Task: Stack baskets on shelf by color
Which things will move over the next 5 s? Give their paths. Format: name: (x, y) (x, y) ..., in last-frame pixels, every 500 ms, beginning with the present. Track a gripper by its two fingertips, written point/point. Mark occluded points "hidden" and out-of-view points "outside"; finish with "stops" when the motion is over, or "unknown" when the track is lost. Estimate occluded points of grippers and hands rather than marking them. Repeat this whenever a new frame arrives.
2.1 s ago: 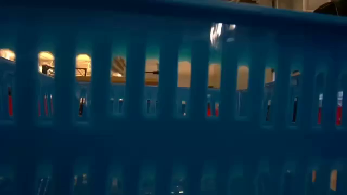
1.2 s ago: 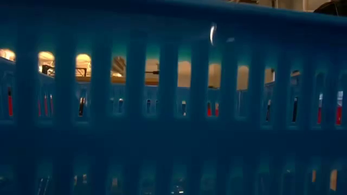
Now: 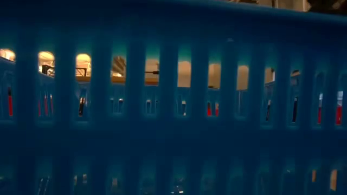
red plastic basket: (332, 118) (332, 118) (332, 118) (332, 118) (332, 118) (332, 118) (332, 118) (332, 118) (332, 118) (328, 116) (307, 99)
robot gripper: (317, 35)/(333, 35) (287, 41)/(306, 41) (268, 41)/(290, 41) (266, 44)/(287, 44) (266, 47)/(287, 47) (268, 56)/(290, 56) (273, 69)/(295, 69) (277, 84)/(298, 84) (281, 97)/(298, 97) (285, 104)/(293, 104) (272, 91)/(278, 91)

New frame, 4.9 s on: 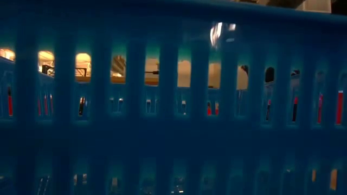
red plastic basket: (314, 106) (279, 74) hidden hidden hidden hidden hidden hidden hidden hidden hidden
robot gripper: (277, 97)/(283, 97) (252, 64)/(258, 64) outside outside outside outside outside outside outside outside outside

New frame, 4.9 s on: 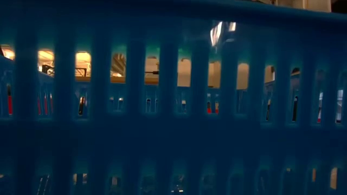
red plastic basket: hidden hidden hidden hidden hidden (107, 51) (92, 61) (86, 65) (84, 66) stops

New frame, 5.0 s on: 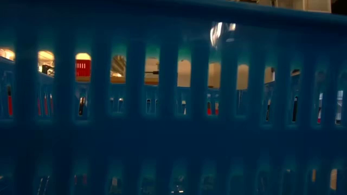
black plastic basket: (282, 115) (282, 115) (282, 115) (282, 115) (282, 115) (273, 108) (230, 76) hidden hidden hidden hidden
robot gripper: outside outside outside outside (255, 103)/(266, 103) (252, 100)/(259, 100) (215, 68)/(222, 68) outside outside outside outside

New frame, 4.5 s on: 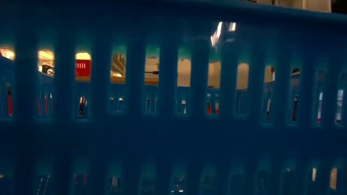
black plastic basket: hidden hidden hidden hidden hidden hidden hidden (122, 58) (118, 64) (117, 68) (117, 68)

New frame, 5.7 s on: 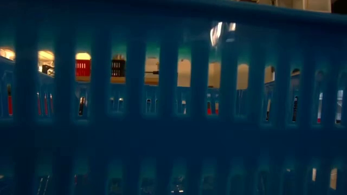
blue plastic basket: (142, 111) (142, 111) (142, 111) (142, 111) (142, 111) (142, 111) (142, 111) (142, 111) (142, 111) (140, 106) (132, 75)
robot gripper: outside outside (171, 66)/(183, 69) (171, 83)/(186, 85) (168, 96)/(184, 97) (162, 99)/(178, 100) (157, 100)/(173, 101) (151, 104)/(164, 104) (151, 106)/(157, 106) (149, 101)/(155, 101) (145, 69)/(152, 69)

